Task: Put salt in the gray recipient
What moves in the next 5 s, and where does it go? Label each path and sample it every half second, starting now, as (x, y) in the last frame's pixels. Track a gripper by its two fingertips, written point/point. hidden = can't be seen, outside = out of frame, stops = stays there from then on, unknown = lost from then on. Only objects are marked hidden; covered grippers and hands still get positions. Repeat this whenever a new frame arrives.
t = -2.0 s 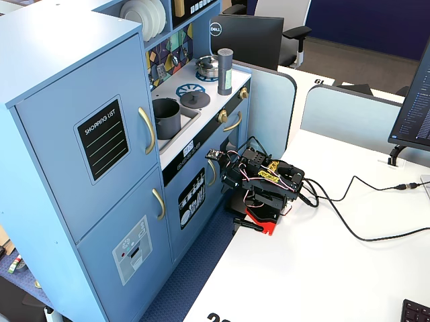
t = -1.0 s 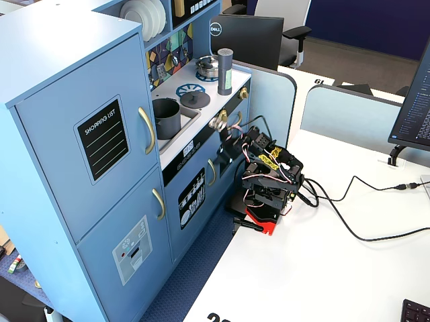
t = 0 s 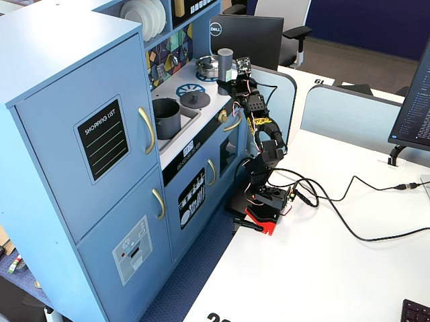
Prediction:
gray salt shaker: (225, 72) (225, 72) (225, 72) (224, 70) (212, 63) (177, 74) (167, 79) (159, 85) (159, 89) (158, 85) (159, 91)
black robot gripper: (216, 81)/(232, 79) (215, 77)/(231, 75) (213, 72)/(230, 70) (213, 67)/(228, 66) (200, 57)/(215, 63) (170, 60)/(176, 72) (164, 67)/(156, 82) (157, 74)/(150, 90) (157, 78)/(149, 94) (157, 73)/(149, 89) (157, 80)/(150, 96)

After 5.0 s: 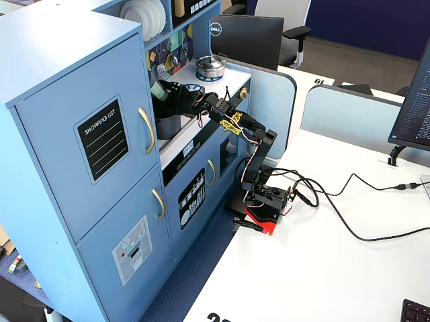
gray salt shaker: (159, 91) (158, 82) (200, 61) (224, 55) (223, 64) (223, 67) (222, 71) stops
black robot gripper: (157, 80)/(150, 96) (150, 66)/(148, 86) (193, 50)/(202, 62) (213, 49)/(228, 52) (212, 60)/(227, 60) (212, 64)/(227, 64) (212, 68)/(227, 68) (211, 69)/(229, 71) (214, 87)/(230, 85) (223, 139)/(228, 137) (221, 183)/(224, 183)

